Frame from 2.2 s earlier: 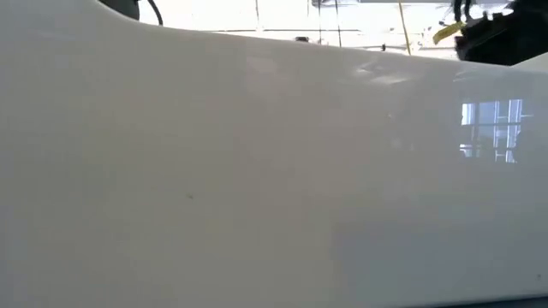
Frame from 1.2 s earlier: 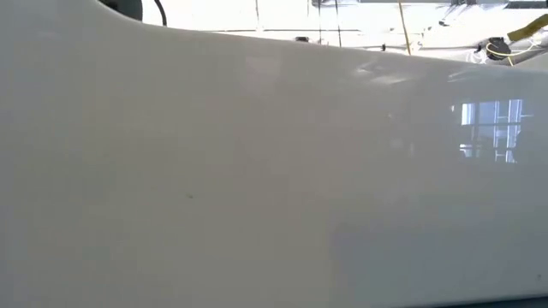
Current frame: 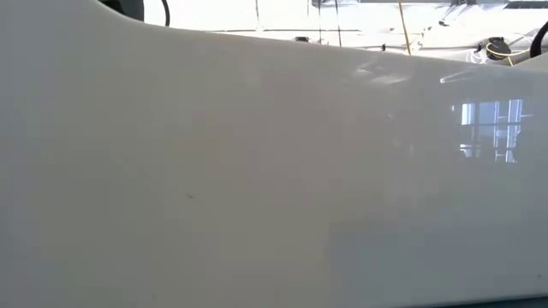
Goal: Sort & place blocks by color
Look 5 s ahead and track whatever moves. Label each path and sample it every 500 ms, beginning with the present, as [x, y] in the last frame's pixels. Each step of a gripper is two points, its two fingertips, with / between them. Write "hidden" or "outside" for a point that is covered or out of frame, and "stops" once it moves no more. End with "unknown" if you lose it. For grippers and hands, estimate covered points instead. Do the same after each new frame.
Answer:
blue block: hidden hidden hidden [397, 49] [334, 3] [303, 15] [274, 24] [269, 28] [266, 29] [262, 28] hidden
left gripper: outside outside outside outside [246, 16]/[239, 30] [267, 22]/[256, 33] [284, 29]/[271, 37] [284, 32]/[274, 36] [281, 33]/[273, 36] [277, 33]/[270, 36] outside
right gripper: outside outside outside [384, 40]/[400, 58] [335, 0]/[333, 11] [302, 7]/[300, 26] [271, 11]/[271, 36] [264, 15]/[268, 40] [275, 10]/[277, 46] [308, 4]/[313, 56] [336, 9]/[344, 60]

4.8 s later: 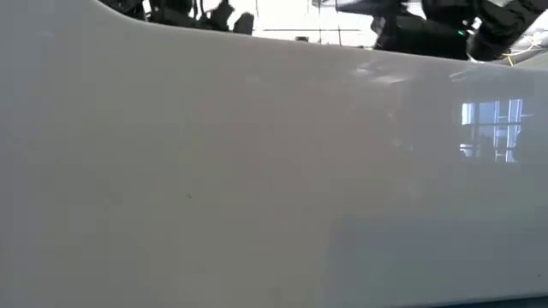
right gripper: [336, 9]/[344, 60] outside outside outside outside outside outside outside [410, 25]/[407, 58] [424, 3]/[407, 30] [426, 2]/[408, 29]

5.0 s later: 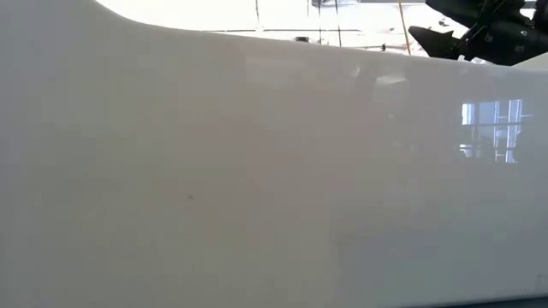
right gripper: [426, 2]/[408, 29] [426, 2]/[408, 29] [426, 2]/[408, 29] [426, 2]/[408, 29] [426, 2]/[408, 29] [426, 2]/[408, 29] [423, 12]/[413, 36] [420, 24]/[418, 43] [420, 29]/[420, 46] stops

